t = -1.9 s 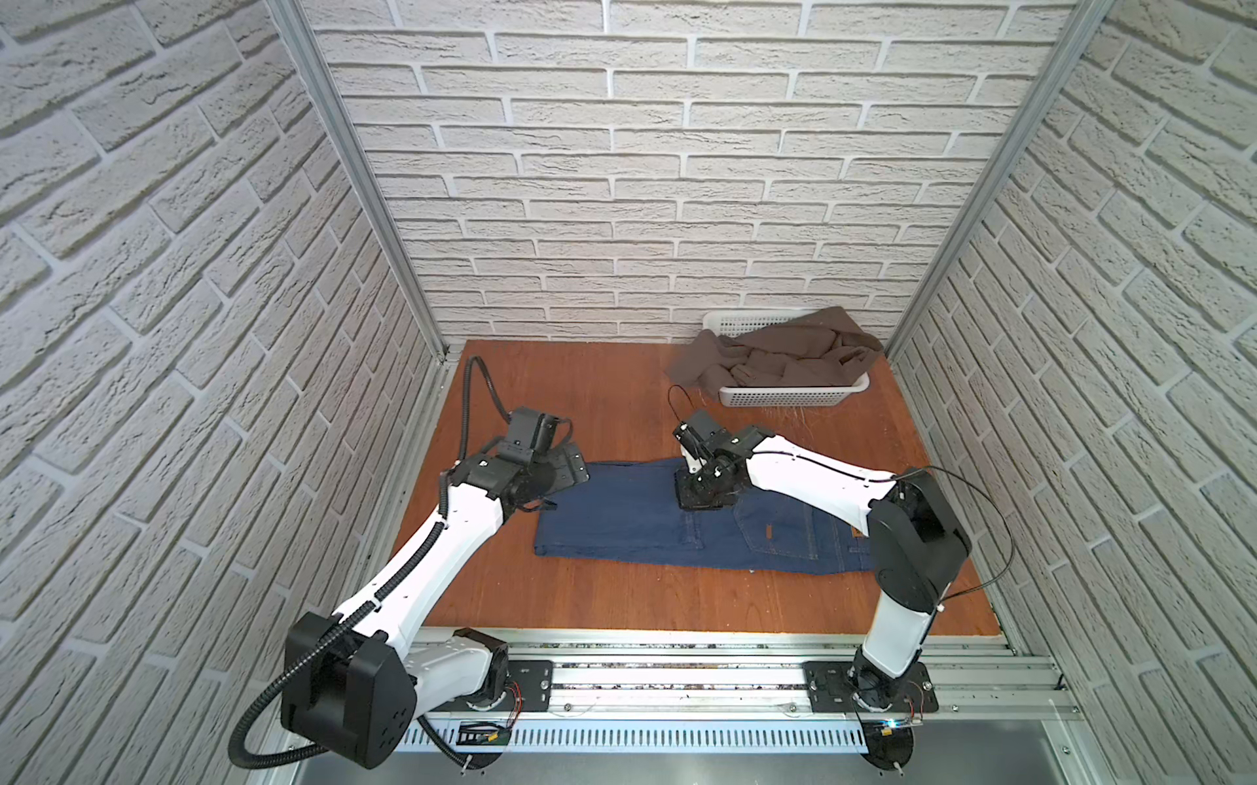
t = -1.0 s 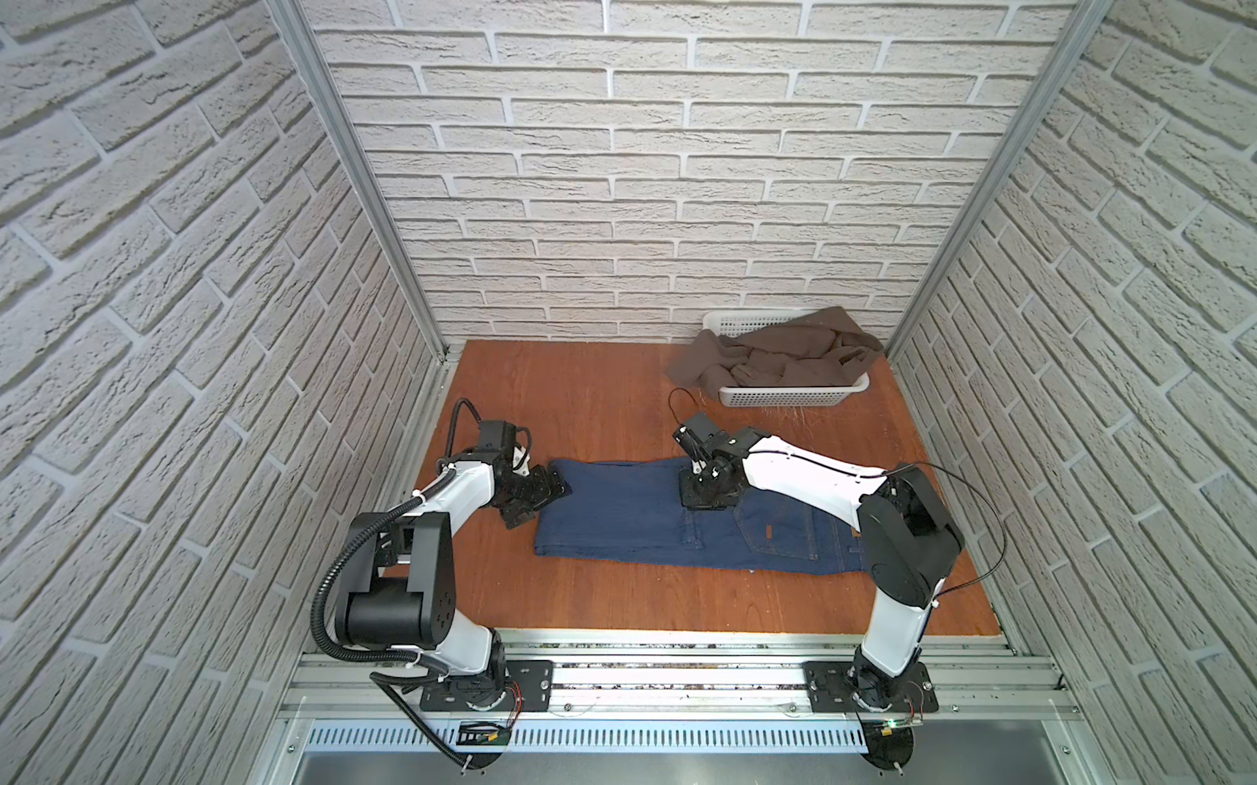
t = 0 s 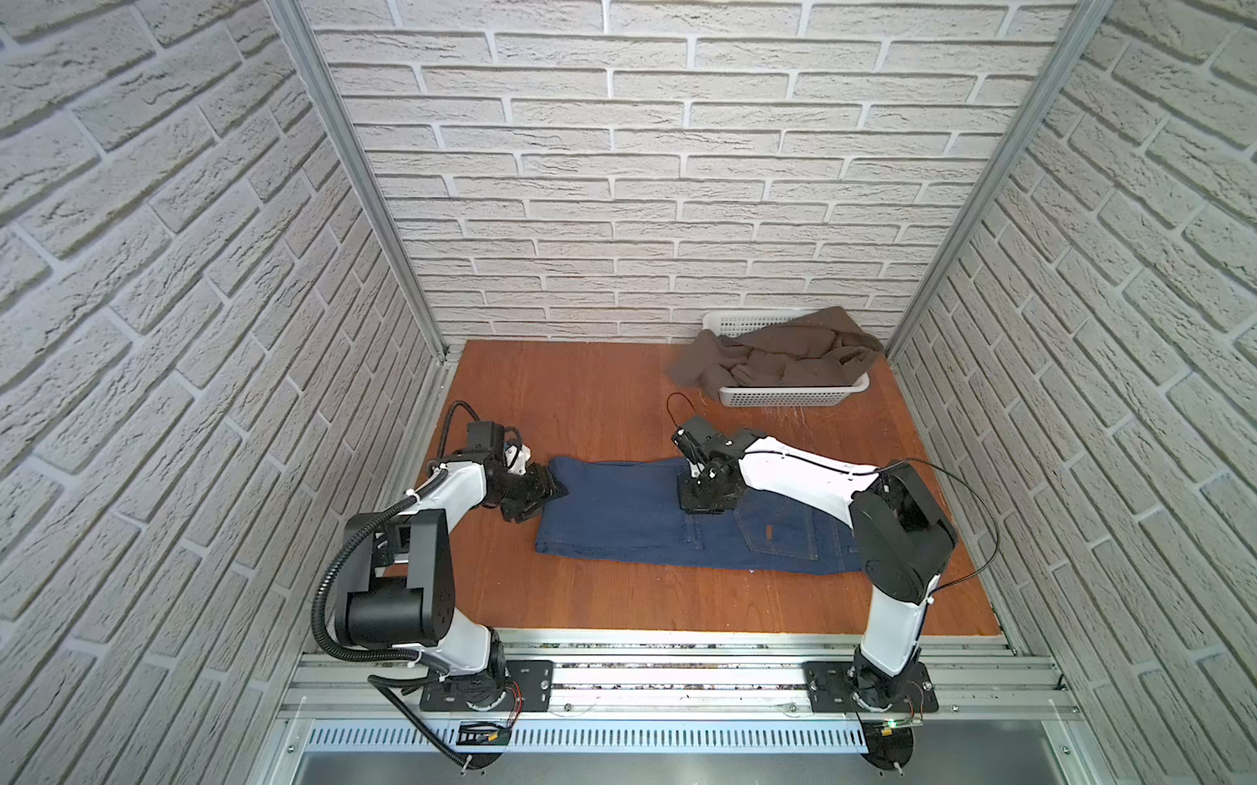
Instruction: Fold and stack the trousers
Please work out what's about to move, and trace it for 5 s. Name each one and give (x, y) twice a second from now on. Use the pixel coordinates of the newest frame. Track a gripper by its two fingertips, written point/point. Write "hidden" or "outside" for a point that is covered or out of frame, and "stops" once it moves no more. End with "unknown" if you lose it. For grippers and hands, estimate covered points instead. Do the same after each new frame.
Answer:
blue jeans: (699, 516) (698, 516) (689, 516) (636, 516) (590, 516) (592, 516) (613, 516) (629, 516) (638, 516) stops
robot's left gripper: (547, 507)/(565, 491) (551, 509)/(561, 499) (542, 504)/(543, 503) (480, 494)/(481, 493) (420, 494)/(421, 493) (476, 475)/(477, 475) (548, 487)/(549, 487) (607, 495)/(607, 495) (653, 503)/(654, 503) (683, 495)/(684, 494) (704, 505)/(705, 505)
robot's right gripper: (686, 509)/(697, 509) (686, 509)/(696, 509) (686, 509)/(697, 509) (690, 504)/(702, 505) (728, 490)/(742, 492) (735, 502)/(748, 504) (735, 517)/(746, 520) stops

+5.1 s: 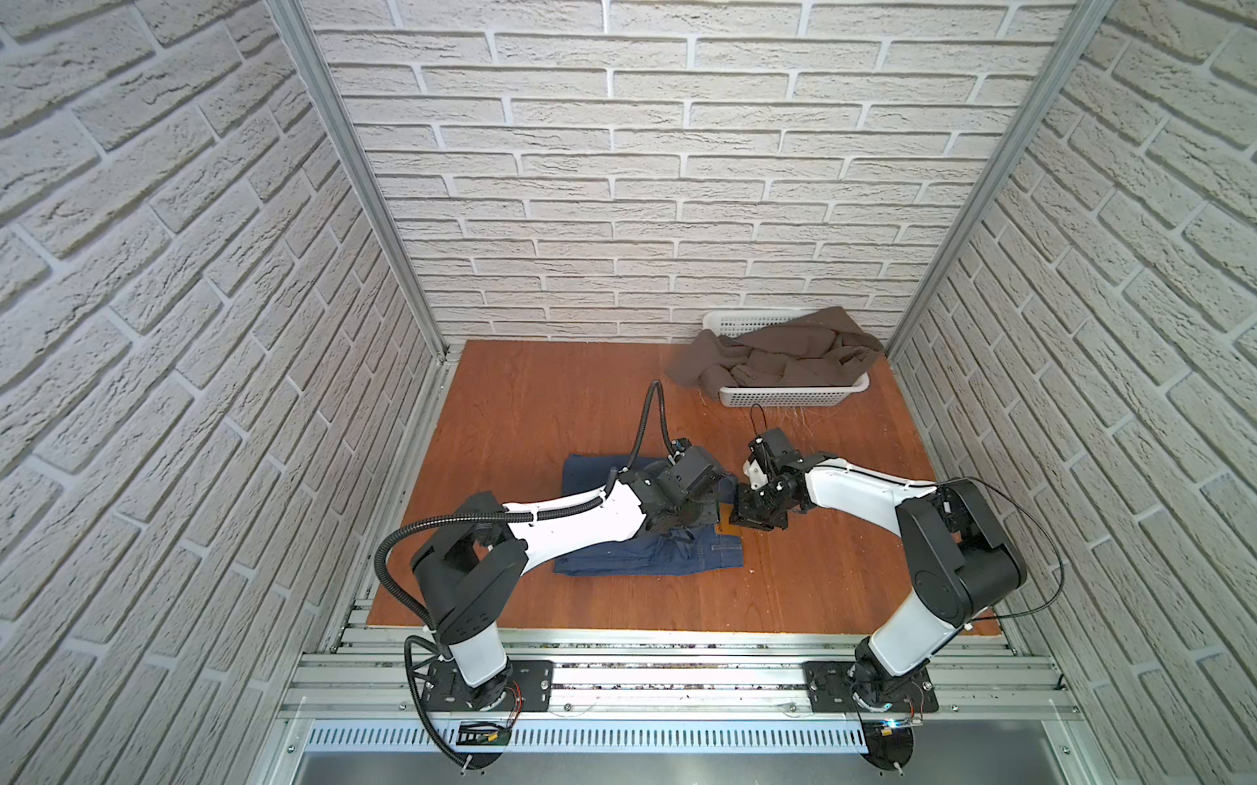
blue jeans: (648, 516) (648, 516) (650, 516) (650, 516) (650, 516) (650, 516) (658, 510) (678, 508) stops
robot's left gripper: (706, 506)/(707, 505) (711, 513)/(712, 512) (716, 508)/(717, 508) (717, 506)/(737, 500) (705, 473)/(734, 465) (615, 488)/(645, 474) (584, 493)/(615, 478) (601, 513)/(632, 502) (613, 521)/(640, 511) (600, 522)/(627, 510) (592, 525)/(621, 513)
robot's right gripper: (731, 521)/(739, 524) (731, 521)/(739, 524) (731, 522)/(739, 525) (735, 520)/(744, 523) (739, 485)/(754, 489) (709, 514)/(718, 515) (717, 487)/(718, 487) (742, 495)/(751, 496) (722, 494)/(726, 494) (742, 537)/(743, 537) (753, 539)/(755, 540)

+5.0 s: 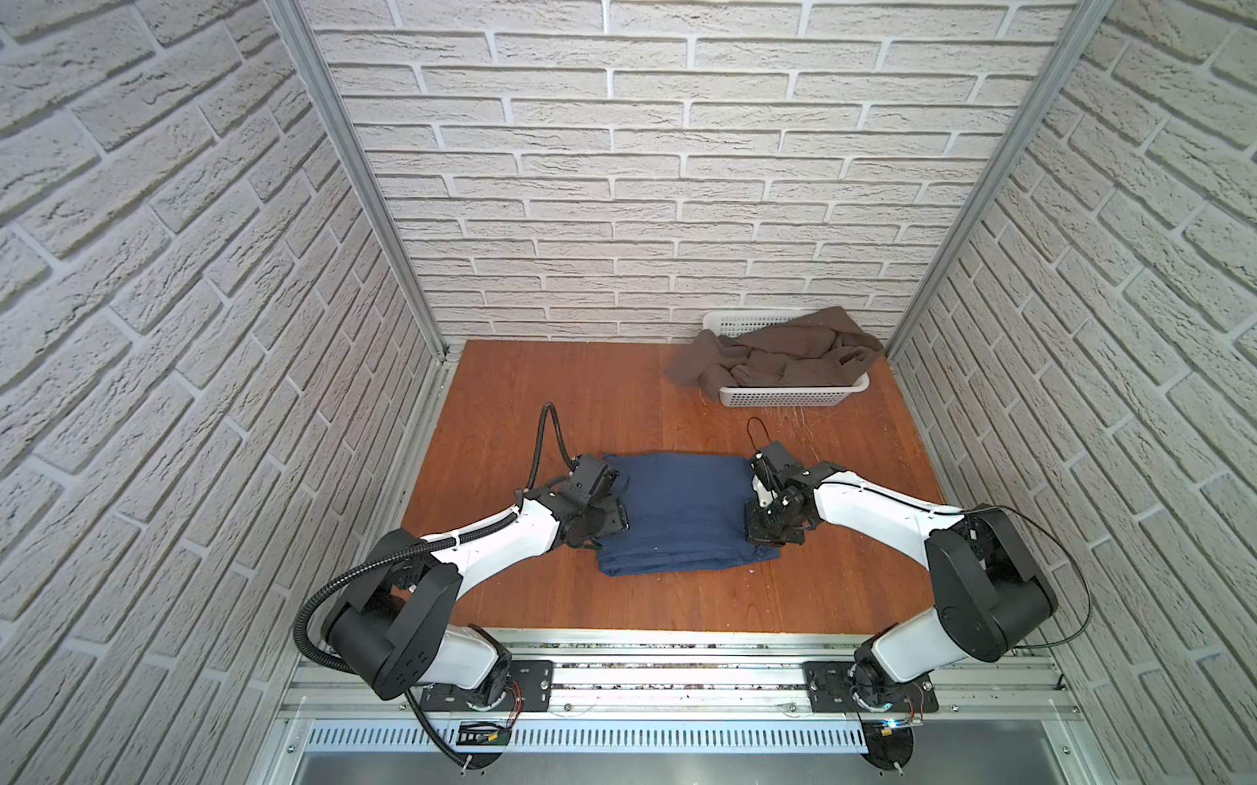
blue jeans: (682, 512) (682, 512) (682, 512) (682, 512) (682, 512) (682, 516) (629, 480) (577, 444) (556, 434) (556, 431) (549, 420)
robot's left gripper: (593, 524)/(622, 511) (581, 519)/(613, 504) (569, 522)/(601, 505) (574, 529)/(609, 509) (607, 511)/(634, 494) (622, 512)/(627, 509) (559, 466)/(561, 465) (509, 421)/(510, 420) (488, 402)/(524, 390) (532, 479)/(571, 468) (530, 467)/(566, 454)
robot's right gripper: (754, 540)/(755, 540) (737, 471)/(749, 472) (738, 480)/(746, 481) (750, 487)/(767, 489) (752, 514)/(769, 516) (745, 516)/(760, 518) (720, 495)/(736, 496) stops

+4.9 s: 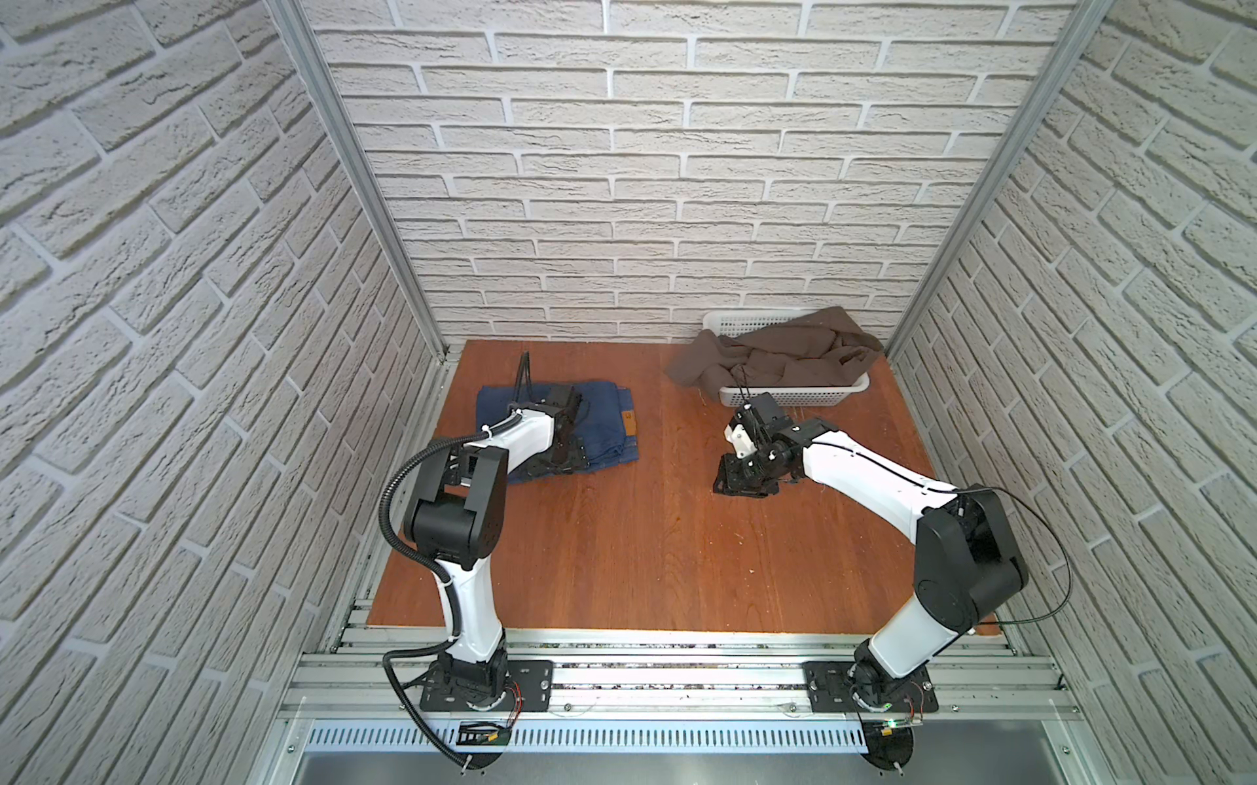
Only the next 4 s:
blue jeans: (556, 428) (521, 391) (512, 376) stops
robot's left gripper: (534, 474)/(571, 461) (494, 434)/(528, 421) (488, 421)/(523, 412) (481, 436)/(525, 422) (444, 480)/(488, 456) (433, 506)/(477, 481) (426, 503)/(470, 477) (440, 488)/(485, 465) (461, 464)/(506, 450)
robot's right gripper: (714, 490)/(730, 491) (712, 487)/(727, 489) (709, 486)/(725, 488) (748, 453)/(764, 455) (804, 448)/(825, 450) (816, 458)/(841, 460) (812, 456)/(835, 458) (804, 457)/(827, 457) (791, 456)/(837, 457)

